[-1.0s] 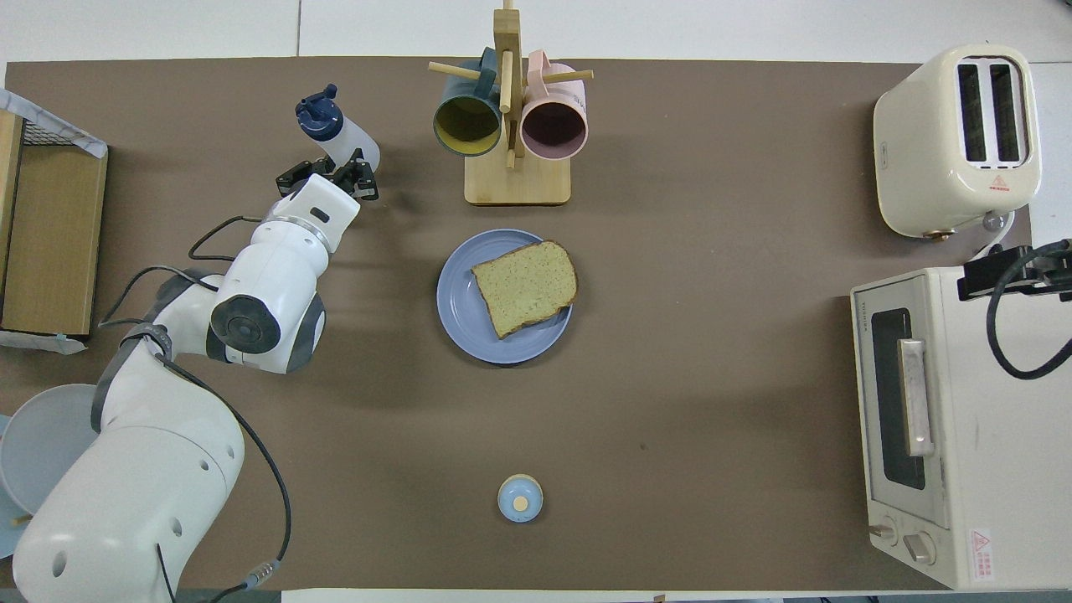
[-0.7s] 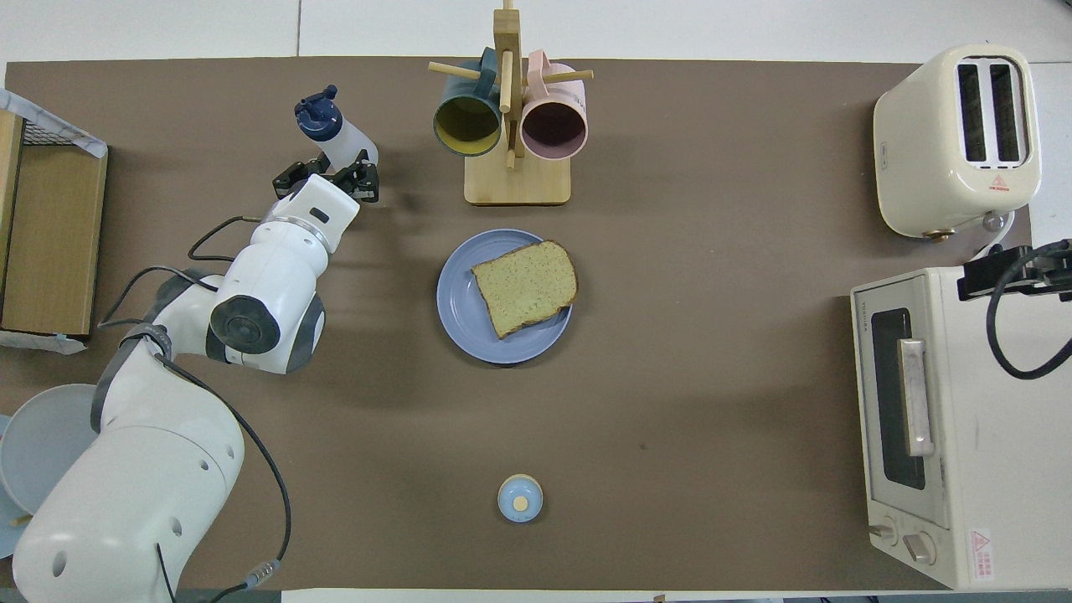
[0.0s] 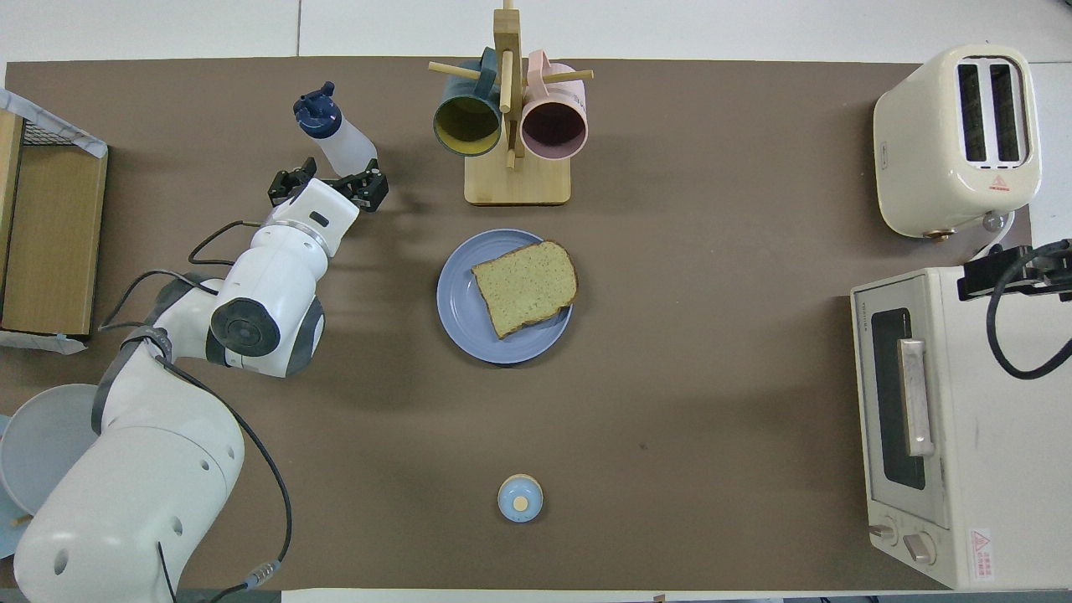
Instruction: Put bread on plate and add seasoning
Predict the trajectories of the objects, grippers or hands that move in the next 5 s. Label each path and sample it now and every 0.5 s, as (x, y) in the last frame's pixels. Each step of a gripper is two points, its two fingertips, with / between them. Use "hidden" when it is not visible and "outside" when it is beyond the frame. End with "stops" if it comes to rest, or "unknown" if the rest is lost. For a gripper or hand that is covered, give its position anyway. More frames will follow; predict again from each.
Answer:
robot's left gripper: (369, 160)/(312, 159) (363, 170)/(306, 170) (350, 183)/(290, 187) (344, 203)/(281, 209) (378, 233)/(312, 241) (357, 233)/(279, 242) (326, 234)/(243, 239) (245, 237)/(156, 240) (147, 256)/(52, 252) (146, 263)/(53, 259) (146, 261)/(55, 263)

